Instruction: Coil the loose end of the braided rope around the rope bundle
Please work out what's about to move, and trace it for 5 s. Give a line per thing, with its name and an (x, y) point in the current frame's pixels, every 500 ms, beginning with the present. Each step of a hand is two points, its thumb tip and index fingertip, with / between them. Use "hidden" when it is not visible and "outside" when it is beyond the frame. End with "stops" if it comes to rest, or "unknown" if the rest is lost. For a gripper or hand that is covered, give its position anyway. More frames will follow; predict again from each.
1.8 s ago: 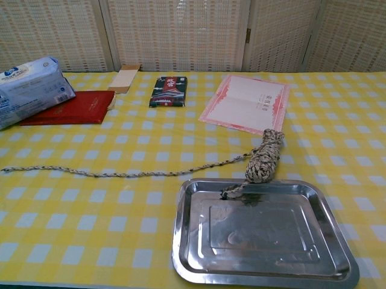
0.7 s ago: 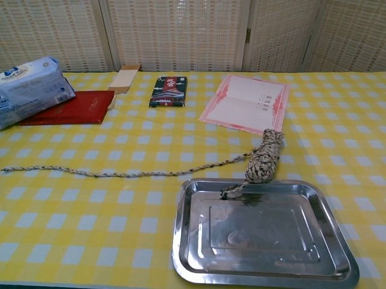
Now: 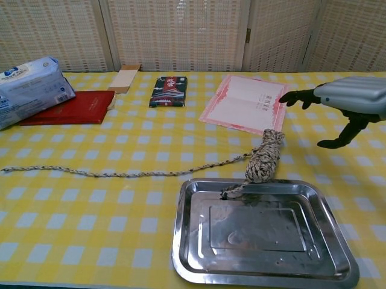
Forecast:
braided rope bundle: (263, 159) (263, 159) (264, 159) (257, 161) (263, 145) (271, 134) (273, 134) (274, 134) (275, 135) (276, 136) (275, 131)
left robot hand: outside outside outside outside outside (41, 150)/(54, 127) (50, 162)/(60, 142) (57, 169)/(63, 155) (60, 172)/(65, 164) (62, 171)/(64, 166) (61, 164)/(63, 161)
right robot hand: (318, 144)/(279, 101) (280, 161)/(245, 133) (277, 162)/(257, 148) (270, 163)/(256, 150) (276, 148)/(265, 132) (283, 138)/(274, 122) (285, 138)/(275, 122) (286, 139)/(276, 123) (287, 139)/(278, 124) (288, 140)/(278, 124) (287, 136)/(278, 120)

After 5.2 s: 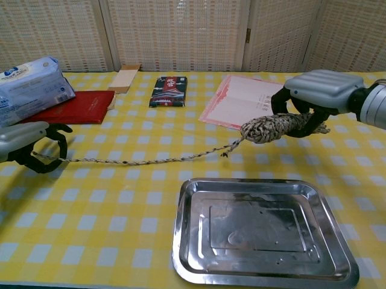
braided rope bundle: (275, 127) (258, 117) (240, 128) (213, 132) (191, 138) (181, 95) (201, 46) (246, 24) (273, 16) (282, 24) (235, 53)
left robot hand: (61, 161)/(63, 158) (86, 120)/(88, 117) (128, 60)/(131, 56) (167, 19)/(169, 16) (184, 0)/(191, 0) (180, 0)/(186, 0) (162, 34)/(165, 29) (127, 78)/(131, 73) (111, 98)/(114, 94) (105, 107)/(107, 104) (127, 73)/(130, 69)
right robot hand: (286, 133)/(278, 117) (269, 125)/(262, 105) (253, 135)/(244, 115) (227, 140)/(219, 120) (203, 148)/(197, 126) (186, 108)/(191, 85) (198, 61)/(209, 40) (231, 24)/(246, 2) (256, 9)/(271, 1) (261, 20)/(277, 0) (237, 73)/(239, 29)

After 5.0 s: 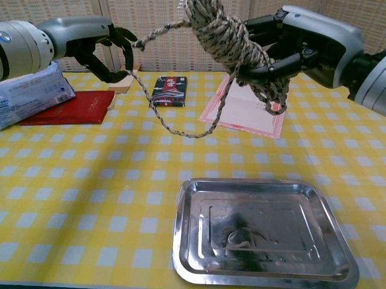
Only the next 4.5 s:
braided rope bundle: (235, 53) (204, 93) (187, 106) (195, 84) (214, 56) (230, 27) (233, 21) (245, 22) (265, 25) (292, 24)
left robot hand: (127, 73)/(130, 69) (166, 37)/(168, 34) (195, 26)/(197, 23) (182, 30)/(185, 27) (154, 43)/(156, 39) (130, 79)/(132, 75) (125, 77)/(128, 78) (119, 94)/(134, 52) (73, 88)/(88, 41) outside
right robot hand: (237, 73)/(239, 29) (214, 112)/(209, 76) (192, 122)/(190, 93) (193, 98)/(200, 75) (206, 66)/(221, 47) (213, 23)/(232, 2) (212, 21)/(232, 0) (224, 20)/(242, 0) (254, 38)/(265, 6) (276, 31)/(289, 0)

